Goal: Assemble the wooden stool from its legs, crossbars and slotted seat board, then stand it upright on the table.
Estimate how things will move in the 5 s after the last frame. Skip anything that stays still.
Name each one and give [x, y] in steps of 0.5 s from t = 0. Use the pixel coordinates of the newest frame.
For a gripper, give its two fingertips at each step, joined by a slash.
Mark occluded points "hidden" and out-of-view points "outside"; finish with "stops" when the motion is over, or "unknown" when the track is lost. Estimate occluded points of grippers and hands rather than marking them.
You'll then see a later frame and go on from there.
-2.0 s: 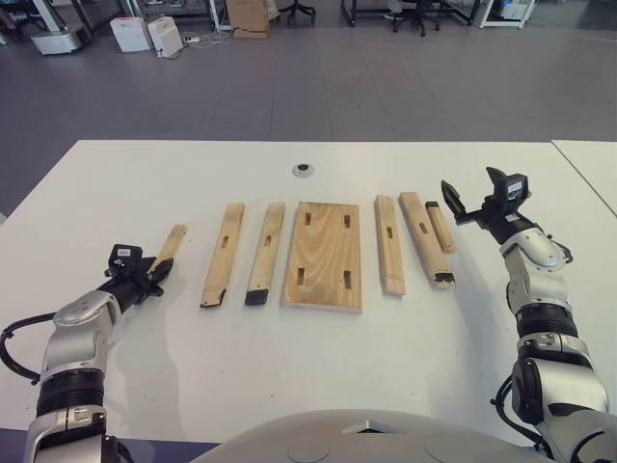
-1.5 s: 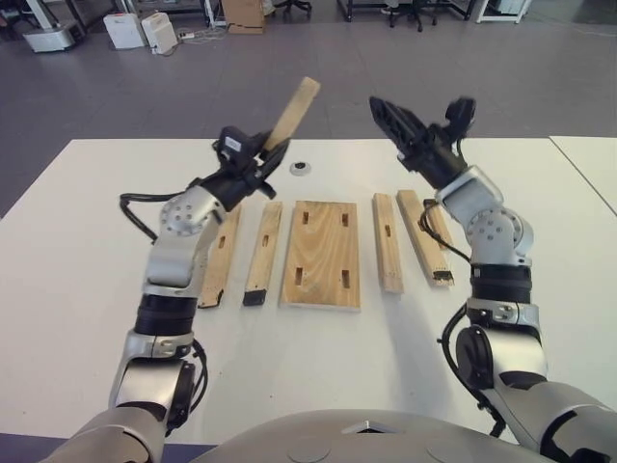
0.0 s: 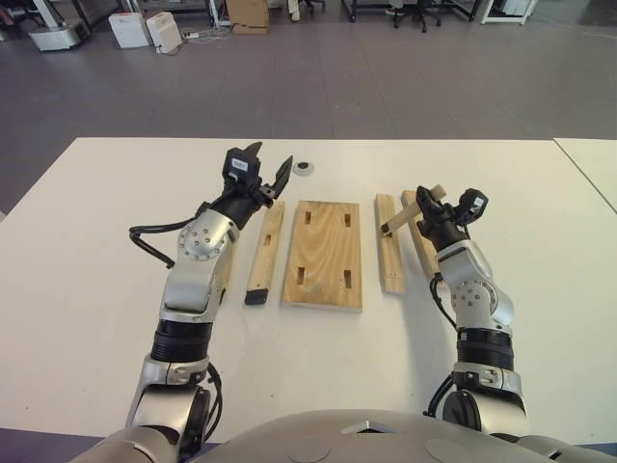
short wooden crossbar: [413, 209] [416, 209] [417, 213] [415, 217] [419, 216] [409, 209] [383, 175] [367, 178] [295, 204] [274, 226] [319, 235]
plain wooden leg: [389, 244] [393, 242] [399, 244] [407, 248] [408, 247] [393, 238] [351, 199] [330, 194] [263, 217] [236, 241] [271, 220]
left gripper: [261, 142]/[292, 155] [244, 150]/[274, 159] [246, 157]/[276, 166] [250, 161]/[280, 169] [254, 165]/[282, 173] [265, 167]/[292, 173] [307, 163]/[322, 162] [310, 160]/[319, 155] [236, 189]/[245, 183] [211, 214]/[218, 209] [252, 197]/[274, 192]
right gripper: [419, 186]/[430, 191] [422, 186]/[432, 190] [416, 191]/[427, 192] [400, 211]/[418, 205] [389, 243]/[422, 231] [388, 250]/[412, 237] [354, 219]/[376, 203] [338, 221]/[359, 201] [348, 257]/[365, 229] [361, 298]/[371, 270] [379, 273]/[394, 248]

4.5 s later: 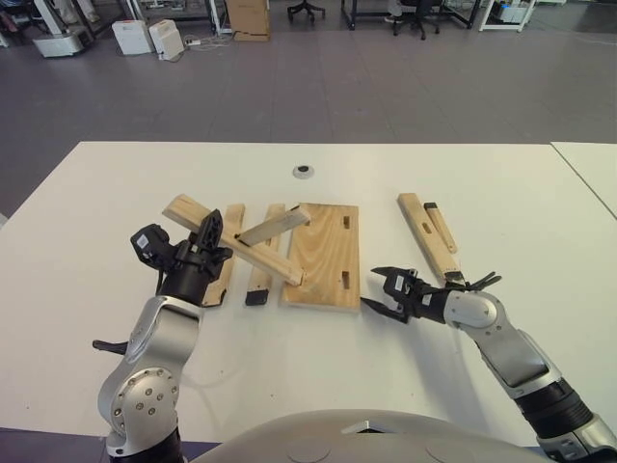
slotted wooden seat board: [323, 256] [328, 252] [334, 253] [341, 256] [344, 258] [344, 258] [344, 258] [344, 258] [346, 258] [360, 256] [376, 248]
short wooden crossbar: [274, 226] [319, 235] [338, 243] [351, 252] [357, 256] [357, 256] [357, 256] [357, 256] [361, 256] [386, 254] [410, 239]
plain wooden leg: [236, 241] [271, 220] [286, 227] [296, 240] [300, 245] [300, 245] [300, 245] [300, 245] [304, 247] [331, 251] [364, 239]
wooden leg with black tape: [266, 253] [266, 251] [266, 250] [265, 250] [269, 245] [306, 143] [338, 89] [396, 175] [442, 246] [463, 241] [461, 223]
left gripper: [211, 214]/[218, 209] [252, 197]/[274, 192] [251, 213]/[280, 214] [239, 237]/[274, 246] [244, 247]/[273, 257] [276, 164]/[301, 177] [300, 114]/[324, 133] [279, 144]/[309, 170] [241, 164]/[281, 188] [246, 157]/[288, 180] [280, 135]/[327, 159]
right gripper: [361, 298]/[371, 270] [379, 273]/[394, 248] [396, 247]/[415, 225] [412, 222]/[434, 203] [410, 213]/[432, 196] [373, 101]/[393, 96] [358, 30]/[376, 33] [419, 122]/[434, 128] [472, 200]/[485, 206] [487, 193]/[501, 198] [458, 185]/[479, 183]

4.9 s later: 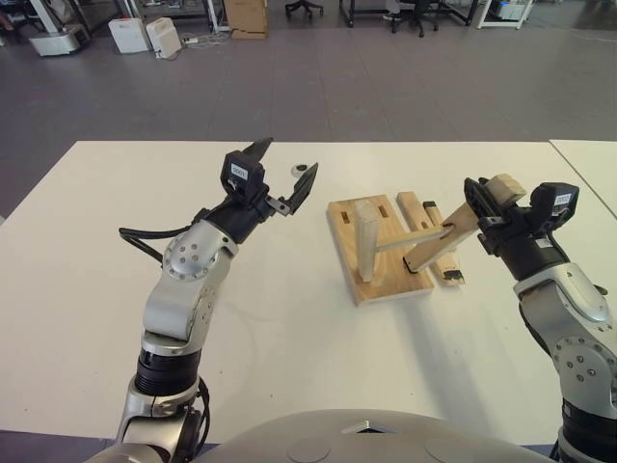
slotted wooden seat board: [378, 248] [370, 248] [368, 249] [367, 248] [366, 246] [361, 249] [353, 260] [344, 270] [344, 269] [351, 254] [334, 259]
short wooden crossbar: [413, 238] [398, 243] [395, 245] [395, 241] [394, 239] [383, 246] [360, 259] [338, 272] [321, 262] [310, 224] [288, 208]
plain wooden leg: [366, 239] [353, 239] [350, 239] [348, 237] [346, 236] [335, 239] [310, 242] [285, 245] [277, 228] [291, 188] [297, 174]
wooden leg with black tape: [463, 223] [453, 226] [448, 229] [447, 226] [446, 225] [437, 236] [414, 260] [392, 285] [363, 284] [322, 248] [271, 227]
left gripper: [273, 138]/[318, 162] [309, 122]/[362, 149] [315, 124]/[370, 156] [320, 76]/[380, 118] [321, 71]/[378, 113] [311, 130]/[355, 166] [294, 189]/[325, 227] [277, 247]/[296, 289] [259, 256]/[274, 296] [245, 206]/[268, 236] [249, 208]/[269, 237]
right gripper: [467, 178]/[485, 177] [423, 212]/[453, 206] [417, 216]/[446, 205] [453, 123]/[479, 113] [462, 82]/[484, 74] [436, 119]/[453, 110] [414, 150]/[433, 140] [393, 182]/[412, 170] [384, 207]/[401, 192] [392, 228]/[402, 207] [389, 266]/[395, 240]

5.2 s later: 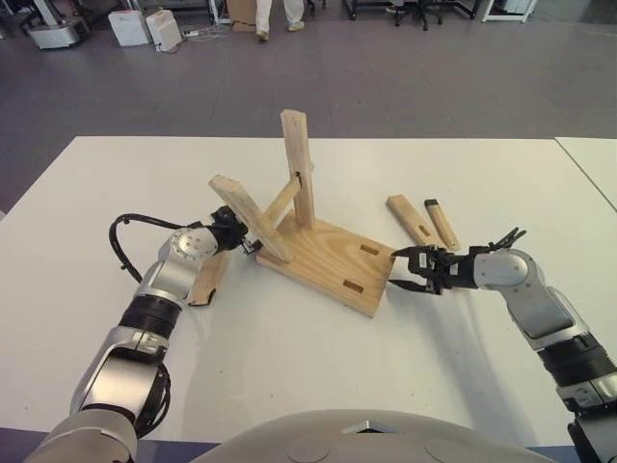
short wooden crossbar: [280, 202] [302, 189] [323, 176] stops
plain wooden leg: [299, 169] [331, 165] [361, 163] stops
wooden leg with black tape: [251, 218] [269, 196] [284, 172] stops
short wooden crossbar: [443, 225] [443, 225] [443, 225] [442, 225] [441, 226] [415, 194] [374, 140] [332, 87] [288, 101] [207, 202] [194, 221]
left gripper: [251, 208]/[269, 237] [254, 200]/[275, 232] [267, 195]/[294, 223] [269, 187]/[299, 212] [274, 186]/[306, 211] [282, 151]/[311, 170] [292, 94]/[315, 102] [301, 37]/[318, 34] [258, 53]/[277, 52] [183, 172]/[197, 172] [172, 196]/[185, 196]
right gripper: [388, 281]/[391, 254] [383, 238]/[388, 215] [407, 220]/[421, 206] [433, 215]/[454, 208] [430, 225]/[451, 219] [405, 200]/[425, 190] [365, 152]/[385, 135] [325, 104]/[345, 79] [323, 156]/[348, 121] [399, 188]/[423, 169] [414, 197]/[437, 182]

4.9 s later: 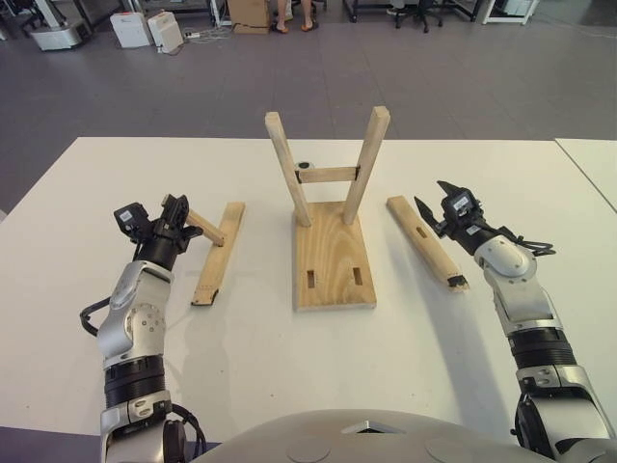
slotted wooden seat board: [333, 255] [333, 255] [333, 255] [333, 255] [333, 255] [333, 255] [333, 255] [333, 255] [337, 255] [345, 255] [351, 254]
wooden leg with black tape: [287, 168] [285, 172] [287, 168] [287, 168] [287, 168] [287, 168] [287, 168] [287, 168] [290, 170] [295, 173] [300, 175]
wooden leg with black tape: [219, 253] [202, 258] [195, 258] [196, 256] [197, 255] [264, 181] [347, 89] [400, 185] [435, 237] [436, 226] [430, 218]
short wooden crossbar: [195, 221] [189, 224] [183, 225] [183, 225] [182, 225] [238, 148] [308, 52] [367, 161] [400, 224] [391, 224] [378, 231]
left gripper: [171, 195]/[184, 195] [176, 202]/[190, 201] [164, 234]/[202, 236] [171, 248]/[204, 249] [179, 261]/[205, 263] [234, 198]/[261, 208] [301, 117]/[331, 137] [278, 186]/[312, 213] [258, 230]/[295, 259] [250, 231]/[288, 259] [252, 229]/[290, 256]
right gripper: [415, 197]/[437, 181] [414, 198]/[436, 182] [415, 201]/[436, 184] [412, 200]/[434, 184] [409, 200]/[431, 184] [394, 111]/[415, 102] [376, 0]/[395, 0] [433, 121]/[448, 125] [467, 186]/[480, 192] [458, 172]/[472, 176] [436, 165]/[453, 165]

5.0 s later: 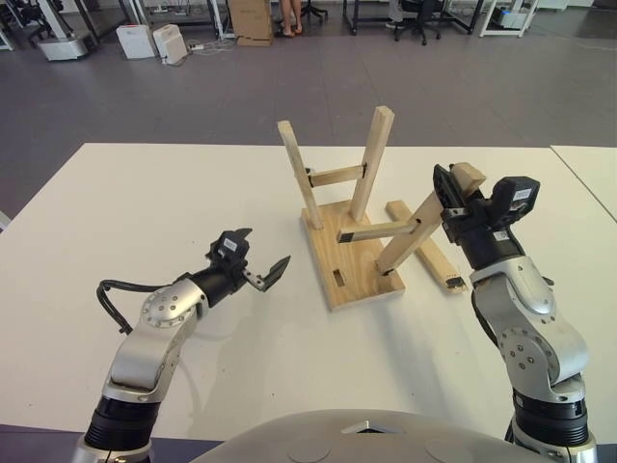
slotted wooden seat board: [351, 254] [356, 254] [356, 253] [356, 253] [356, 253] [356, 253] [356, 253] [354, 252] [351, 252] [340, 250] [329, 247]
wooden leg with black tape: [300, 175] [302, 175] [301, 174] [301, 174] [301, 174] [301, 174] [301, 174] [299, 173] [297, 172] [293, 167] [291, 162]
wooden leg with black tape: [430, 218] [425, 221] [430, 218] [430, 218] [430, 218] [431, 218] [432, 218] [428, 219] [423, 221] [403, 225] [382, 228]
wooden leg with black tape: [427, 246] [427, 246] [427, 244] [426, 244] [493, 147] [435, 86] [378, 26] [327, 66] [281, 172] [252, 237] [242, 234]
short wooden crossbar: [378, 231] [375, 246] [378, 244] [378, 244] [378, 244] [378, 244] [378, 244] [374, 244] [369, 245] [348, 244] [327, 240]
left gripper: [252, 229]/[290, 256] [255, 226]/[294, 252] [254, 220]/[292, 246] [245, 205]/[286, 225] [190, 95]/[246, 100] outside outside outside outside [220, 204]/[230, 198] [212, 203]/[222, 197]
right gripper: [436, 165]/[453, 165] [433, 153]/[455, 151] [494, 40]/[535, 40] [412, 266]/[443, 251] [485, 173]/[512, 168] [430, 113]/[464, 98] [376, 54]/[416, 28] [365, 95]/[402, 67] [385, 202]/[410, 180] [382, 273]/[398, 250] [367, 284]/[378, 258]

